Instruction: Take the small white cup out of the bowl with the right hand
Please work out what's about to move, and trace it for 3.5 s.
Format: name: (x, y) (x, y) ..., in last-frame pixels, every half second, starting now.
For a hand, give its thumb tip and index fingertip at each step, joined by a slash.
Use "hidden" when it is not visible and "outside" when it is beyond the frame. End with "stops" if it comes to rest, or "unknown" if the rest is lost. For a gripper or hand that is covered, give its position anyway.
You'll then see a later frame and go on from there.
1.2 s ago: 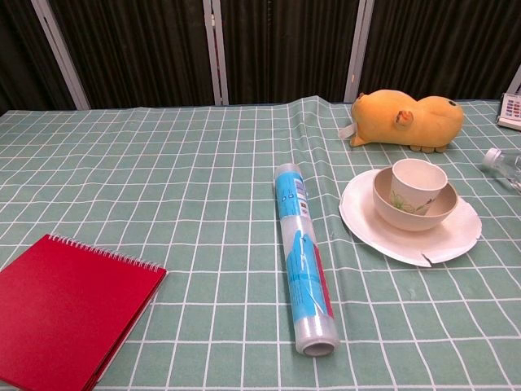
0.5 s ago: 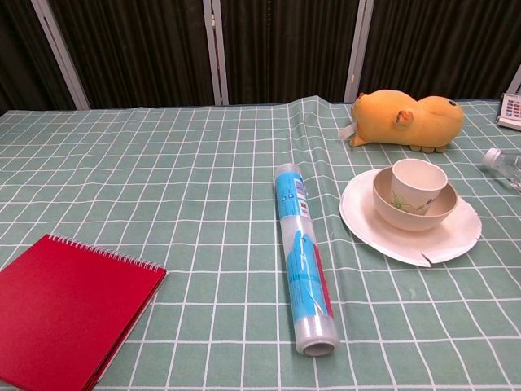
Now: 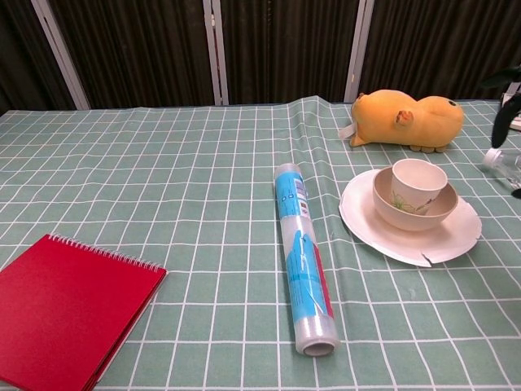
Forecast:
small white paper cup: (416, 190) (416, 190) (416, 190) (406, 186) (422, 169) (513, 128) hidden hidden
right robot hand: (511, 194)/(495, 147) (445, 204)/(436, 172) (427, 197)/(423, 178) (418, 195)/(418, 187) (433, 177)/(433, 169) outside outside outside

